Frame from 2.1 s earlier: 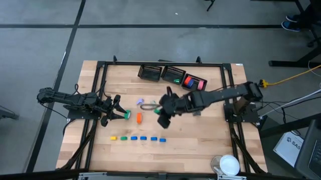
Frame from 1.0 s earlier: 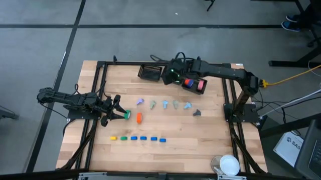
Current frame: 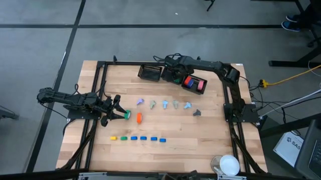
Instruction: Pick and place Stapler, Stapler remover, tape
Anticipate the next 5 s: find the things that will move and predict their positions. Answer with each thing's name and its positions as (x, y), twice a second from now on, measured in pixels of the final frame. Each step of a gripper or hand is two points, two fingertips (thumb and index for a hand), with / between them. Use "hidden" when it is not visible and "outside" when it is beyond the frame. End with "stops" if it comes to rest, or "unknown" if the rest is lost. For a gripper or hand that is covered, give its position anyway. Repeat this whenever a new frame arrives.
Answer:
robot's right gripper: (177, 76)/(179, 76) (179, 76)/(180, 74) (180, 75)/(181, 73) (179, 76)/(182, 72) (178, 75)/(180, 72) (169, 90)/(171, 87) (172, 116)/(173, 112) (168, 124)/(169, 120) (161, 129)/(163, 126) (151, 133)/(153, 129) (140, 124)/(145, 118)

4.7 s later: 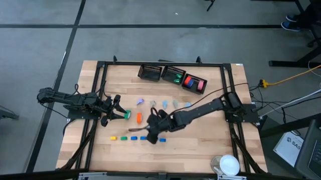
orange tape roll: (139, 118) (139, 118) (139, 118) (137, 117) hidden (150, 98) hidden (150, 98) (150, 98) (150, 98) hidden
robot's right gripper: (147, 129)/(150, 124) (139, 123)/(144, 118) (136, 121)/(141, 117) (135, 120)/(138, 117) (138, 119)/(138, 119) (141, 113)/(141, 113) (148, 105)/(149, 103) (147, 101)/(148, 94) (149, 101)/(151, 95) (150, 100)/(151, 97) (146, 100)/(146, 99)

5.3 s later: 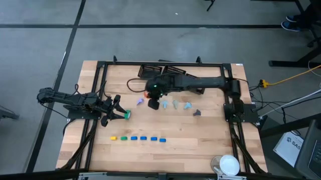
orange tape roll: (148, 94) (166, 85) (184, 82) (192, 82) hidden hidden hidden hidden hidden hidden (198, 85)
robot's right gripper: (148, 96)/(148, 95) (165, 85)/(165, 85) (182, 84)/(182, 83) (191, 84)/(192, 84) (192, 80)/(194, 80) (192, 78)/(195, 79) (189, 77)/(194, 78) (187, 78)/(192, 78) (190, 86)/(190, 86) (192, 88)/(192, 88) (196, 83)/(196, 83)

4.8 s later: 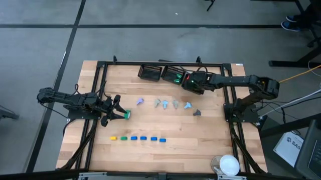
robot's right gripper: (194, 84)/(194, 84) (197, 82)/(197, 82) (196, 83)/(196, 83) (193, 80)/(193, 80) (194, 81)/(194, 81) (194, 81)/(194, 81) (195, 73)/(195, 73) (186, 76)/(186, 76) (170, 90)/(170, 90) (160, 98)/(160, 98) (156, 111)/(156, 111)

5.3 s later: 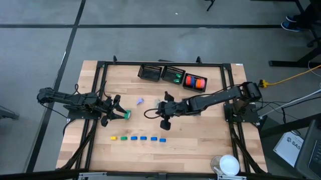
robot's right gripper: (156, 113)/(156, 113) (158, 118)/(158, 117) (160, 123)/(159, 122) (162, 124)/(161, 121) (162, 124)/(162, 120) (163, 131)/(162, 126) (163, 141)/(162, 136) (164, 143)/(163, 138) (164, 142)/(163, 137) (162, 141)/(162, 137) (158, 137)/(158, 134)

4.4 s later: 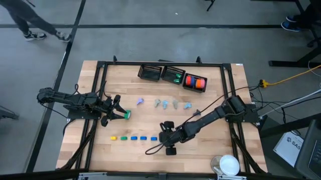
small blue stapler: hidden hidden hidden hidden (166, 86) (173, 73) (174, 74) (175, 75) (175, 76) (175, 76) hidden
human hand: outside outside outside (81, 11)/(79, 16) (127, 23)/(125, 28) (172, 22)/(171, 27) (199, 29)/(198, 35) (227, 36)/(226, 43) (251, 38)/(251, 45) (273, 37)/(275, 41) (289, 26)/(291, 30)
robot's right gripper: (162, 142)/(162, 137) (159, 139)/(159, 136) (155, 126)/(155, 123) (157, 107)/(157, 104) (167, 87)/(167, 85) (175, 73)/(176, 71) (177, 78)/(178, 76) (177, 79)/(179, 77) (175, 78)/(178, 75) (170, 85)/(172, 80) (167, 96)/(168, 91)

